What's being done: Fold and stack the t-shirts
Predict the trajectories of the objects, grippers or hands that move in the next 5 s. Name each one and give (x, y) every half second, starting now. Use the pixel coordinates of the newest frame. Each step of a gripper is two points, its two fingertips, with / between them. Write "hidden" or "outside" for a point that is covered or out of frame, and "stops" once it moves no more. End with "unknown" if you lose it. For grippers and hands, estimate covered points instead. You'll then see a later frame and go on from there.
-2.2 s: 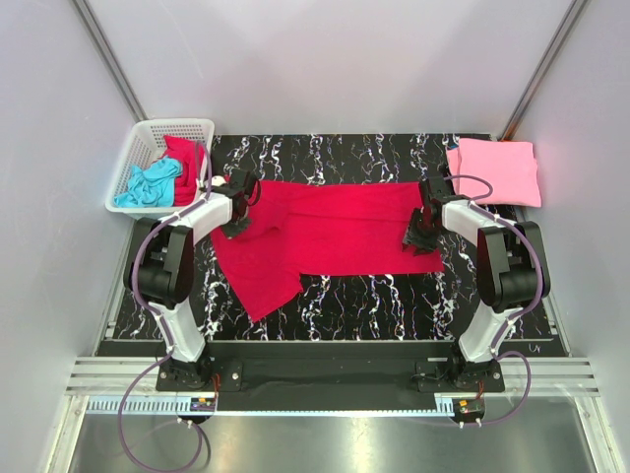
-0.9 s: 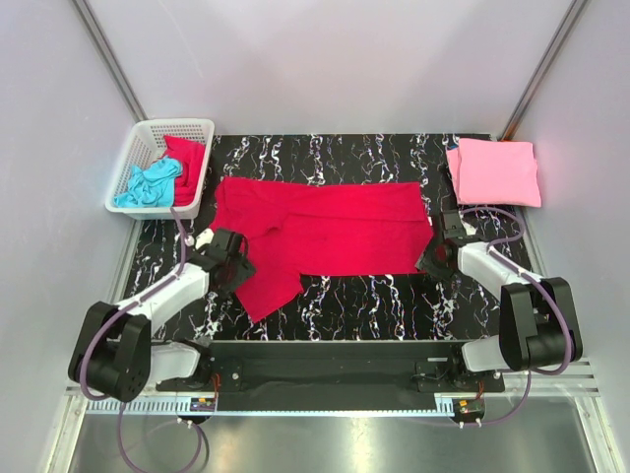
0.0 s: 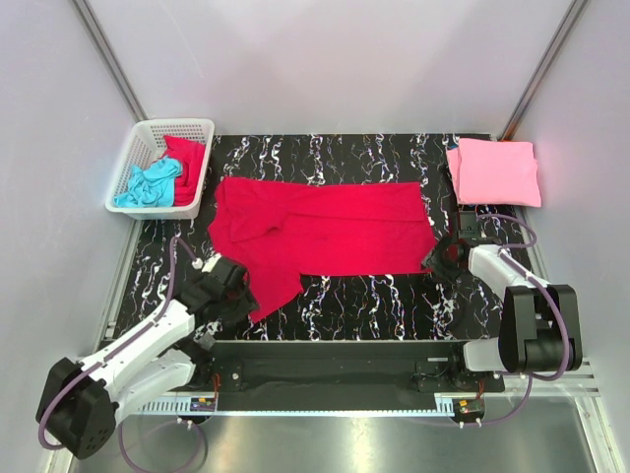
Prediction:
left gripper: (234, 323)/(257, 307) (243, 325)/(265, 309) (246, 321)/(262, 311) (243, 317)/(254, 308) (240, 313)/(252, 304) (240, 313)/(252, 303) (239, 311)/(250, 303) (239, 311)/(250, 303) (236, 308)/(245, 301) (234, 297)/(240, 292) (235, 283)/(239, 279)
right gripper: (422, 266)/(440, 279) (421, 265)/(440, 278) (422, 263)/(440, 277) (422, 259)/(441, 275) (427, 252)/(443, 269) (436, 259)/(446, 271) (432, 258)/(445, 272) (436, 261)/(442, 270) (437, 263)/(442, 270) (441, 261)/(446, 266) (443, 253)/(448, 257)

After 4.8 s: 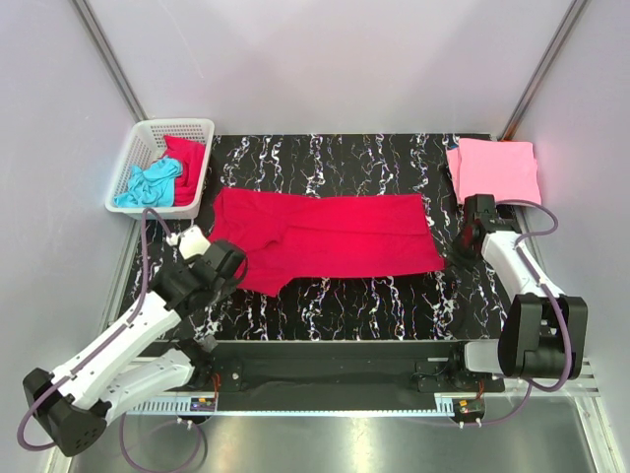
red t-shirt: (317, 237) (318, 232) (319, 228) stops
left gripper: (232, 291)/(237, 287) (232, 265)/(237, 261) (231, 240)/(236, 236) (232, 227)/(237, 223) (228, 227)/(242, 216) (226, 229)/(249, 210) (237, 236)/(263, 217) (256, 241)/(276, 230) (261, 228)/(277, 218) (279, 200)/(298, 194) (258, 224)/(289, 212)
right gripper: (444, 259)/(449, 264) (440, 241)/(445, 246) (435, 221)/(439, 225) (429, 208)/(435, 213) (424, 197)/(437, 216) (408, 205)/(430, 223) (393, 214)/(422, 231) (387, 220)/(417, 237) stops

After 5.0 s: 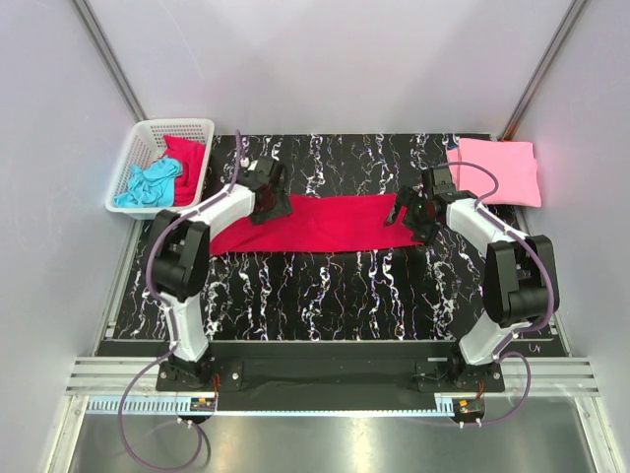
left gripper: (259, 224)/(290, 212) (244, 227)/(272, 214) (218, 246)/(243, 229) (216, 248)/(234, 237) (215, 251)/(229, 241) (214, 252)/(228, 242) (214, 252)/(227, 244) (210, 253)/(222, 245) stops

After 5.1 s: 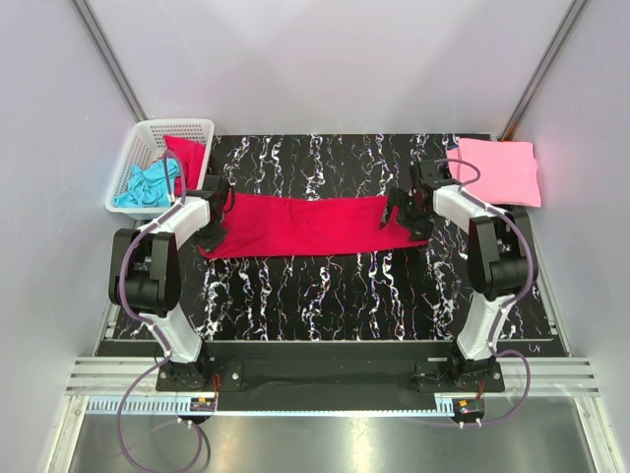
red t-shirt: (315, 226) (317, 226) (320, 228) (321, 230) (321, 230) (322, 231) (323, 233) (319, 244) (313, 252) stops
left gripper: (207, 251)/(219, 244) (207, 251)/(219, 244) (207, 247)/(219, 240) (200, 248)/(217, 240) (224, 242)/(239, 236) (240, 233)/(255, 228) (242, 218)/(256, 213) (249, 202)/(263, 197) (249, 189)/(264, 184) (246, 202)/(266, 194) (253, 225)/(275, 217)
right gripper: (380, 228)/(412, 240) (384, 228)/(416, 238) (391, 233)/(426, 240) (392, 234)/(427, 241) (391, 226)/(427, 233) (389, 228)/(425, 234) (385, 245)/(422, 251) (364, 276)/(402, 280) (339, 276)/(382, 279) (337, 229)/(369, 230) (329, 204)/(349, 204)

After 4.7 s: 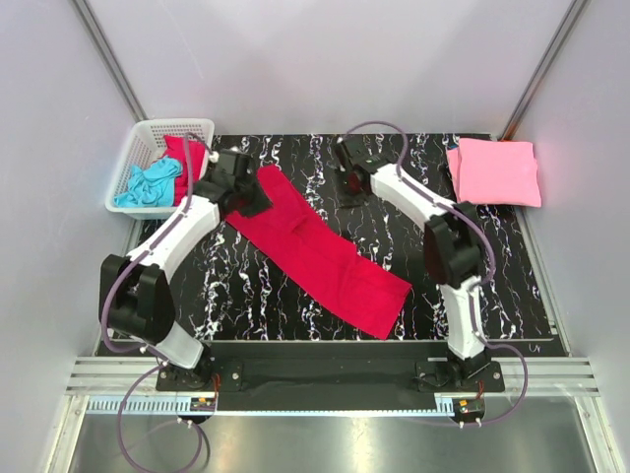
red t-shirt: (312, 251) (313, 251) (314, 250) (328, 238) (348, 220) (352, 219) (354, 219) (347, 223) (339, 228) (333, 232) (333, 232)
left gripper: (247, 216)/(270, 206) (258, 233)/(279, 226) (268, 251)/(288, 247) (276, 259)/(296, 256) (286, 262)/(308, 259) (320, 273)/(341, 274) (345, 283)/(365, 287) (325, 287)/(343, 288) (304, 291)/(321, 290) (282, 295)/(298, 291) (280, 306)/(296, 298)
right gripper: (340, 204)/(360, 204) (320, 203)/(340, 204) (301, 202)/(320, 204) (308, 189)/(329, 192) (332, 171)/(354, 176) (338, 173)/(363, 178) (346, 177)/(373, 181) (360, 184)/(386, 189) (375, 192)/(399, 198) (385, 213)/(408, 220) (368, 283)/(393, 291)

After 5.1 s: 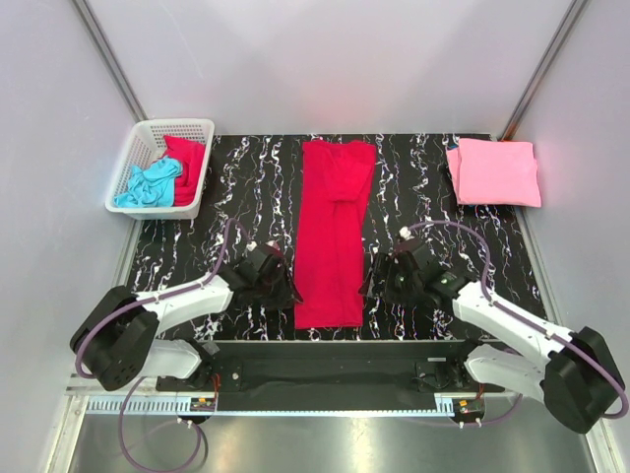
red t-shirt: (333, 232) (333, 232) (333, 232) (333, 232) (333, 232) (333, 232) (333, 232) (333, 232) (333, 231) (334, 226) (336, 214)
left gripper: (285, 308)/(301, 301) (283, 314)/(300, 307) (277, 323)/(295, 318) (278, 324)/(296, 319) (283, 324)/(301, 317) (286, 326)/(300, 320) (286, 325)/(297, 320) (286, 320)/(295, 317) (287, 316)/(294, 313) (288, 305)/(295, 302) (295, 270)/(302, 267)
right gripper: (362, 294)/(388, 302) (348, 303)/(372, 313) (344, 310)/(367, 320) (349, 314)/(367, 324) (351, 315)/(367, 324) (353, 317)/(365, 324) (355, 319)/(364, 324) (356, 319)/(364, 323) (358, 317)/(365, 321) (359, 305)/(365, 309) (361, 271)/(367, 274)

